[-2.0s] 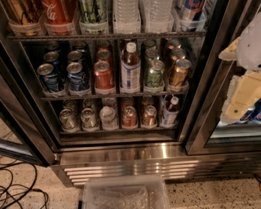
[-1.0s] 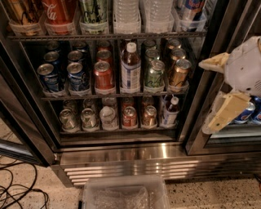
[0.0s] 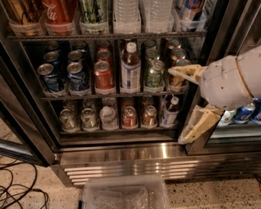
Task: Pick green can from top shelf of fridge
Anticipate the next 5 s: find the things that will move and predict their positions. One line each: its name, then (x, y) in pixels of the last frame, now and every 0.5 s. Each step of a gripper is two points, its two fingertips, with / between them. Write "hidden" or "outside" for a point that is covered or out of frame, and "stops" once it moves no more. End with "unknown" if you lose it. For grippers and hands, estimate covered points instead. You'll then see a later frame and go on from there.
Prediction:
robot gripper: (168, 71)/(179, 142) (165, 73)/(171, 144) (154, 79)/(146, 148) (143, 73)/(124, 138) (134, 65)/(109, 129) (128, 59)/(100, 124) (126, 65)/(92, 127) (114, 72)/(76, 131) (93, 70)/(51, 133) (69, 66)/(17, 133) (57, 66)/(0, 134)

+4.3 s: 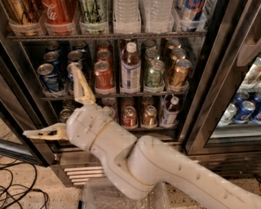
robot gripper: (73, 65)/(23, 133) (61, 66)/(6, 134) (63, 67)/(3, 128) (80, 64)/(18, 113) (115, 60)/(53, 91) (129, 51)/(62, 80) (103, 49)/(37, 78) (73, 47)/(10, 78) (74, 41)/(10, 70) (79, 38)/(9, 68) (91, 37)/(17, 65)

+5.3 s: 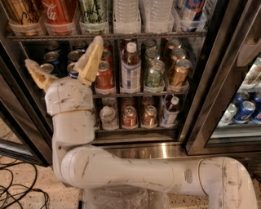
robot gripper: (99, 36)/(27, 60) (111, 27)/(48, 42) (124, 18)/(70, 24) (111, 16)/(72, 20) (96, 27)/(58, 27) (100, 32)/(57, 32) (108, 29)/(64, 29) (107, 23)/(69, 26) (99, 21)/(67, 25) (98, 13)/(67, 18) (99, 5)/(69, 8)

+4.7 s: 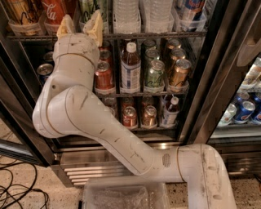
green LaCroix can: (94, 14) (93, 14) (93, 13) (94, 13) (94, 12) (93, 12) (91, 11) (87, 10) (75, 7) (56, 6) (41, 14)
robot gripper: (98, 11)/(67, 15) (100, 3)/(70, 5) (103, 0)/(74, 1) (107, 0)/(77, 2) (108, 1)/(78, 2) (108, 1)/(77, 2) (106, 0)/(76, 2) (102, 0)/(71, 1) (91, 0)/(55, 0) (76, 0)/(32, 0) (63, 2)/(15, 12)

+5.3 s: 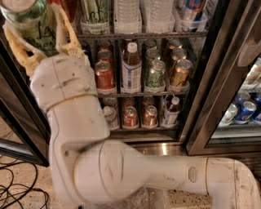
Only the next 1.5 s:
green LaCroix can: (33, 23) (29, 47) (29, 78) (30, 98)
robot gripper: (55, 4)/(6, 24) (54, 33)/(0, 58) (56, 64)/(2, 92) (57, 85)/(2, 114)

